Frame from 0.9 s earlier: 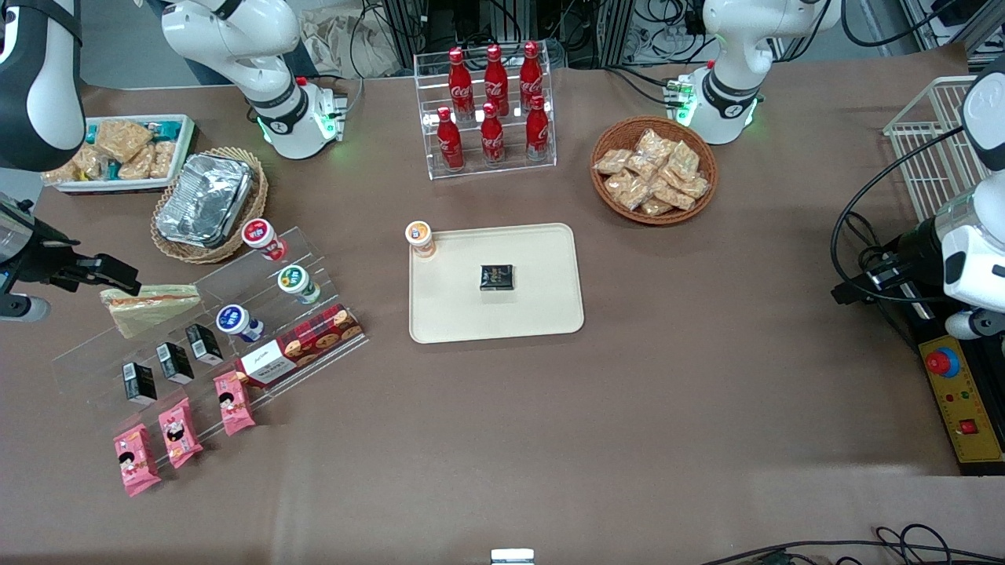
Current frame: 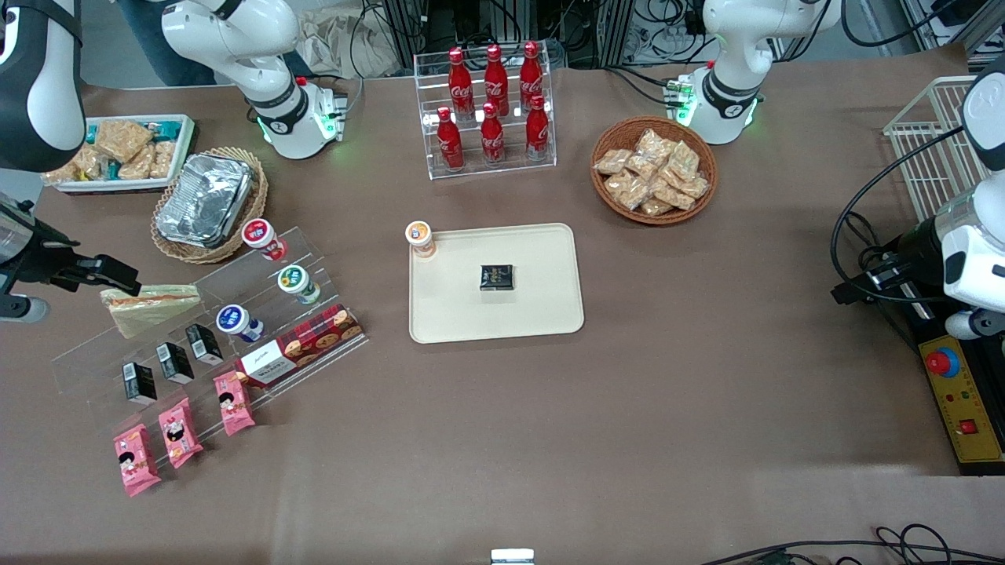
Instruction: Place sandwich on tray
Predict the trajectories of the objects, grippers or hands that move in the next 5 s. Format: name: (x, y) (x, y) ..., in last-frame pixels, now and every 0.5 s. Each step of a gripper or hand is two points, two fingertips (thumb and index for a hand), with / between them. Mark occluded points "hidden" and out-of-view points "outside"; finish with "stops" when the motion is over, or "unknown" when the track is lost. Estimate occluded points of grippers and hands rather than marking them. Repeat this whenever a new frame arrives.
wrapped triangular sandwich: (151, 306) (151, 306) (151, 306) (151, 306) (151, 306) (151, 306) (139, 314) (139, 310) (215, 309) (334, 300) (396, 300)
gripper: (81, 286)/(137, 291) (68, 270)/(117, 289) (82, 256)/(105, 299) (105, 271)/(123, 313) (134, 277)/(148, 318) (143, 289)/(152, 320) (132, 306)/(137, 323) (128, 305)/(135, 314) (209, 303)/(221, 306) (328, 283)/(341, 279) (383, 296)/(389, 287)

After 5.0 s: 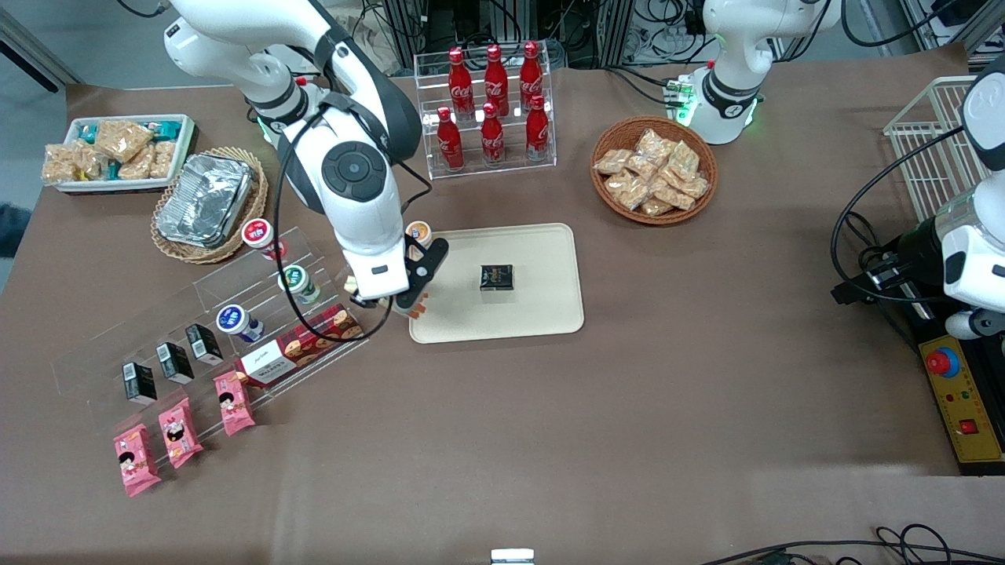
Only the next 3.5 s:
wrapped triangular sandwich: (396, 300) (431, 312) (476, 314) (492, 312) stops
human hand: outside outside (108, 5)/(116, 14) outside outside outside (399, 30)/(390, 41) outside
gripper: (382, 296)/(389, 286) (430, 318)/(433, 308) (481, 320)/(480, 310) (491, 322)/(491, 312) (497, 326)/(499, 303) (433, 332)/(442, 288) (207, 363)/(246, 323) (87, 311)/(129, 289)

